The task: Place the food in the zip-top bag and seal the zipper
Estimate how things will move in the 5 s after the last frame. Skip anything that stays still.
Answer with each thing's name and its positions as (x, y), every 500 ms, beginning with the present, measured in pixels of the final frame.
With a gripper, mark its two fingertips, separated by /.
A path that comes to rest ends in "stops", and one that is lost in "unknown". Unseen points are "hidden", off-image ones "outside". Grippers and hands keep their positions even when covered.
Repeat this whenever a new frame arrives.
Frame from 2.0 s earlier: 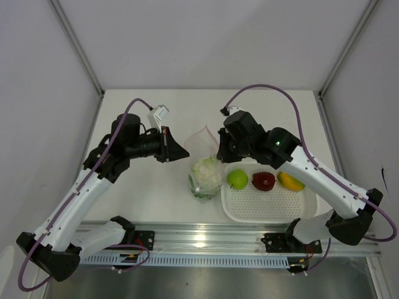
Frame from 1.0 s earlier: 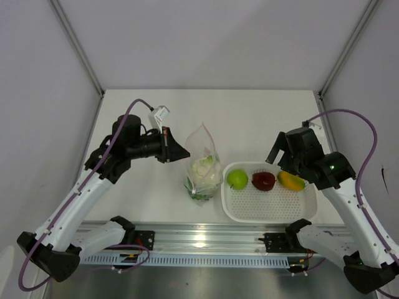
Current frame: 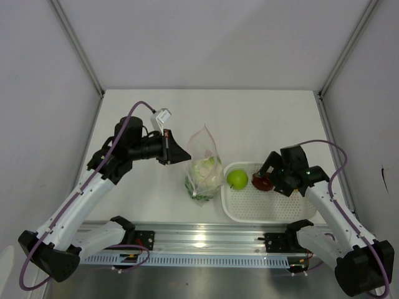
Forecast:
red apple: (264, 181) (264, 181) (264, 181) (267, 180) (268, 180) (270, 181) (272, 182) (244, 159) (212, 139) (203, 146) (206, 160)
robot's right gripper: (257, 175)/(274, 188) (257, 173)/(273, 186) (254, 177)/(271, 189) (255, 179)/(272, 192) (257, 175)/(274, 188) (259, 174)/(275, 187) (260, 176)/(275, 186) (245, 153)/(261, 161) (200, 143)/(217, 143) (192, 149)/(211, 148) (191, 149)/(215, 148)

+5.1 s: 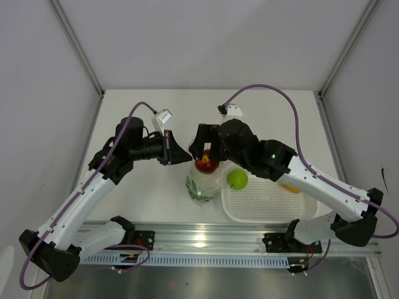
red apple: (207, 162) (206, 171) (206, 178) stops
green apple: (237, 179) (237, 179) (237, 179) (237, 179) (237, 179) (237, 179) (237, 179) (237, 179) (238, 179) (240, 178) (247, 158)
robot's right gripper: (191, 148)/(214, 147) (198, 139)/(222, 139) (251, 150)/(274, 156) (240, 177)/(262, 182) (232, 180)/(253, 183) (230, 181)/(251, 183) (227, 179)/(246, 182) (229, 181)/(247, 184) (229, 179)/(247, 182) (232, 178)/(248, 180) (238, 157)/(255, 159)

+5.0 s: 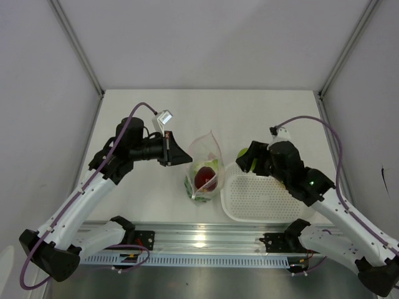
green apple: (248, 159) (222, 142) (206, 145) (204, 150) (205, 155) (205, 157) stops
robot's right gripper: (238, 160)/(255, 162) (213, 147)/(231, 143) (197, 151)/(216, 145) (195, 153)/(214, 148) (194, 151)/(218, 145) (205, 139)/(231, 134) (275, 132)/(299, 142) (288, 168)/(304, 186) (291, 175)/(302, 194) (291, 173)/(301, 193) (289, 173)/(299, 192)

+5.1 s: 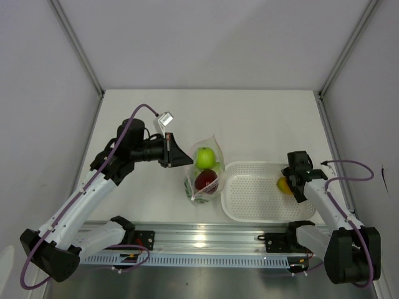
clear zip-top bag: (205, 170) (205, 170) (205, 170) (205, 170) (205, 171) (205, 171) (205, 171) (204, 172) (203, 173) (200, 173) (195, 174)
red apple: (206, 181) (206, 181) (206, 181) (206, 181) (206, 182) (207, 182) (207, 182) (206, 183) (205, 184) (203, 185) (201, 186)
green apple: (205, 158) (205, 158) (205, 158) (205, 158) (204, 159) (204, 159) (204, 159) (204, 159) (203, 160) (197, 163) (187, 161)
yellow mango: (289, 185) (283, 188) (263, 156) (205, 153) (207, 157) (209, 164) (209, 164) (208, 164) (205, 164) (202, 167) (194, 170)
cauliflower with green leaves: (203, 181) (203, 181) (203, 181) (203, 181) (203, 182) (203, 182) (203, 182) (202, 182) (200, 184) (197, 187) (192, 186)
robot's left gripper: (193, 161)/(193, 161) (193, 161)/(193, 161) (193, 161)/(193, 161) (193, 161)/(193, 161) (193, 161)/(193, 161) (193, 161)/(193, 161) (193, 161)/(193, 161) (193, 161)/(193, 161) (193, 161)/(193, 161) (182, 152)/(182, 152) (182, 149)/(182, 149)
robot's right gripper: (289, 176)/(299, 195) (280, 181)/(290, 195) (258, 150)/(272, 158) (196, 152)/(213, 148) (196, 154)/(215, 152) (193, 156)/(218, 152) (210, 149)/(229, 147) (216, 159)/(222, 159) (217, 165)/(217, 165) (215, 151)/(215, 151) (197, 152)/(197, 152)

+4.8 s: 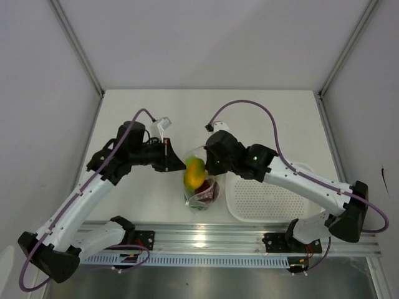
clear zip-top bag: (201, 178) (182, 165) (181, 162) (181, 157) (179, 156) (178, 158) (179, 159) (181, 159) (181, 160) (182, 160) (179, 157)
red apple: (206, 190) (188, 178) (187, 174) (188, 171) (187, 171) (185, 174) (185, 173) (185, 175) (185, 176) (184, 176) (184, 172)
green apple: (194, 166) (173, 150) (173, 149) (173, 147) (169, 148) (167, 150) (168, 150) (170, 150) (171, 150) (172, 150) (174, 154)
yellow mango: (195, 174) (191, 162) (188, 158) (184, 155) (181, 156) (179, 158) (179, 156) (181, 156) (182, 156) (183, 156) (181, 149)
cauliflower with green leaves: (200, 190) (172, 178) (176, 177) (182, 174) (179, 172) (179, 176) (181, 179) (181, 180) (181, 181) stops
robot's left gripper: (185, 166)/(185, 166) (182, 161)/(182, 161) (169, 147)/(169, 147) (171, 162)/(171, 162) (165, 159)/(165, 159) (166, 161)/(166, 161) (165, 158)/(165, 158) (165, 156)/(165, 156) (165, 156)/(165, 156) (166, 155)/(166, 155) (156, 150)/(166, 149)
robot's right gripper: (206, 166)/(206, 166) (195, 147)/(195, 147) (180, 133)/(180, 133) (184, 131)/(184, 131) (179, 125)/(179, 125) (174, 129)/(174, 129) (166, 135)/(182, 123) (189, 187)/(203, 167) (184, 185)/(198, 173) (184, 176)/(192, 170) (191, 166)/(191, 166)

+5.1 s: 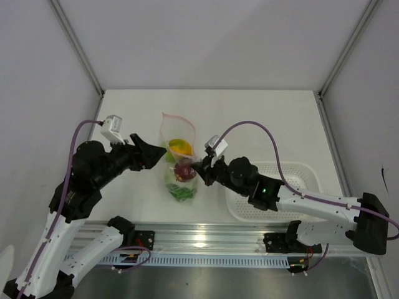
clear zip-top bag: (179, 156) (185, 169) (187, 177) (188, 176) (188, 177) (186, 180) (181, 181) stops
red apple: (185, 171) (186, 176) (187, 179) stops
green apple: (175, 154) (174, 164) (172, 170) (175, 171) (173, 171) (169, 174) (168, 180) stops
yellow mango: (180, 148) (175, 153) (170, 158) (178, 159) (177, 160) (172, 164) (169, 171) stops
cauliflower with green leaves: (181, 184) (192, 190) (199, 194) (200, 193) (201, 192) (202, 189) stops
robot's left gripper: (151, 149)/(165, 148) (162, 136)/(174, 157) (186, 148)/(188, 168) (188, 163)/(189, 171) (188, 164)/(188, 164) (186, 164)/(186, 164) (185, 165)/(185, 165) (183, 160)/(187, 171) (185, 157)/(188, 164) (185, 157)/(188, 163) (187, 161)/(187, 161)
robot's right gripper: (191, 164)/(191, 164) (188, 162)/(188, 162) (186, 170)/(186, 170) (189, 169)/(189, 169) (190, 170)/(190, 170) (189, 174)/(190, 166) (184, 171)/(184, 165) (183, 170)/(183, 170) (181, 173)/(181, 173) (181, 171)/(181, 171) (180, 170)/(180, 170)

